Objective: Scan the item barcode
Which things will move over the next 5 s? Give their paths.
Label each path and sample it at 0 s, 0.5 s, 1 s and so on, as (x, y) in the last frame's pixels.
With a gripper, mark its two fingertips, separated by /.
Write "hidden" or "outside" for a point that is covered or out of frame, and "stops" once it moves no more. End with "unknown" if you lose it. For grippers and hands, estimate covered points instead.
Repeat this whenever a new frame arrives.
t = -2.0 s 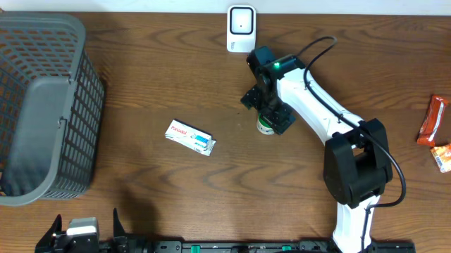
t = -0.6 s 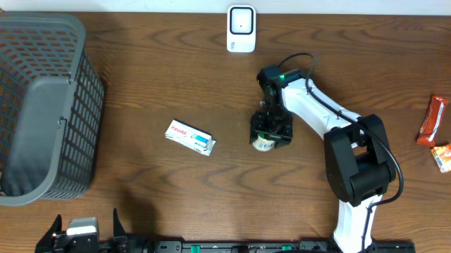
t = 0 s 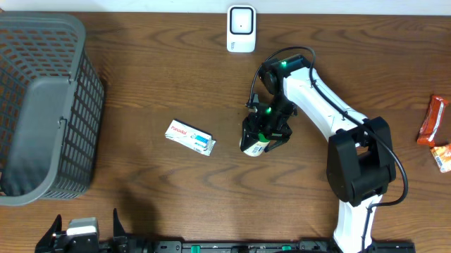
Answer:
white bottle with green lid: (256, 144) (252, 135) (249, 69) (246, 30) (245, 10) hidden hidden (362, 65) (398, 94) (419, 109) (420, 102)
right gripper: (243, 145)/(268, 149) (239, 136)/(264, 139) (239, 74)/(259, 71) (238, 35)/(256, 31) (236, 13)/(255, 10) (235, 13)/(255, 10) (276, 31)/(298, 31) (347, 62)/(373, 71) (382, 85)/(409, 105) (360, 91)/(383, 116) (253, 74)/(266, 93)

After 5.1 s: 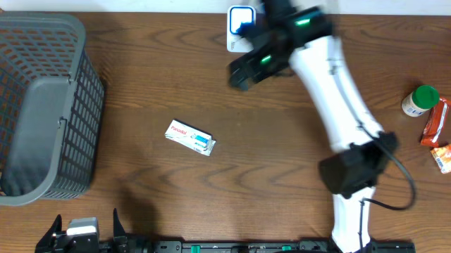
white Panadol box: (190, 137) (190, 137) (190, 137) (190, 140) (190, 145) (193, 144) (201, 145) (210, 148) (218, 120) (227, 92) (234, 69)
right gripper: (232, 70)/(242, 89) (212, 94)/(215, 112) (193, 118)/(187, 136) (185, 129)/(176, 147) (186, 132)/(178, 148) (188, 132)/(181, 147) (195, 133)/(187, 147) (208, 136)/(199, 150) (218, 108)/(209, 122) (228, 81)/(218, 94) (235, 49)/(224, 61)

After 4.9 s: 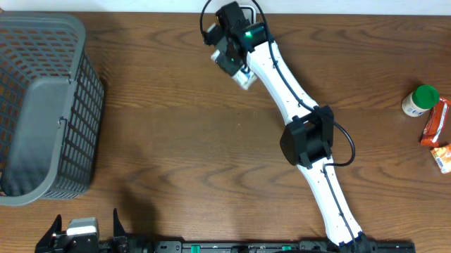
white bottle with green lid: (420, 100) (420, 100) (420, 100) (420, 100) (420, 100) (420, 100) hidden (438, 115) stops
white Panadol box: (234, 69) hidden (244, 7) (244, 13) hidden (385, 89) (398, 98) stops
red snack bar: (436, 122) (436, 122) (436, 122) (436, 122) (436, 122) (436, 122) (440, 131) stops
right gripper: (236, 59)/(225, 72) (234, 15)/(221, 26) (242, 2)/(227, 12) (246, 9)/(235, 21) (280, 39)/(271, 48) (395, 77)/(376, 75) (412, 85)/(391, 84) outside (354, 86)/(382, 94) outside outside

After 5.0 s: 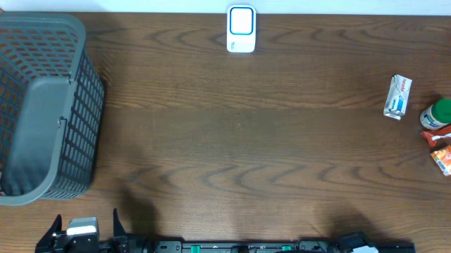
left gripper: (59, 214)/(115, 208) (59, 214)/(115, 208) (59, 214)/(115, 208) (59, 214)/(115, 208) (59, 214)/(115, 208) (68, 196)/(121, 189) (79, 174)/(128, 166) (91, 151)/(136, 142) (96, 147)/(140, 138) (100, 147)/(143, 139) (103, 147)/(144, 140)
right gripper: outside (422, 121)/(450, 130) (401, 124)/(432, 133) (367, 128)/(402, 138) (343, 136)/(381, 145) (338, 138)/(377, 146) stops

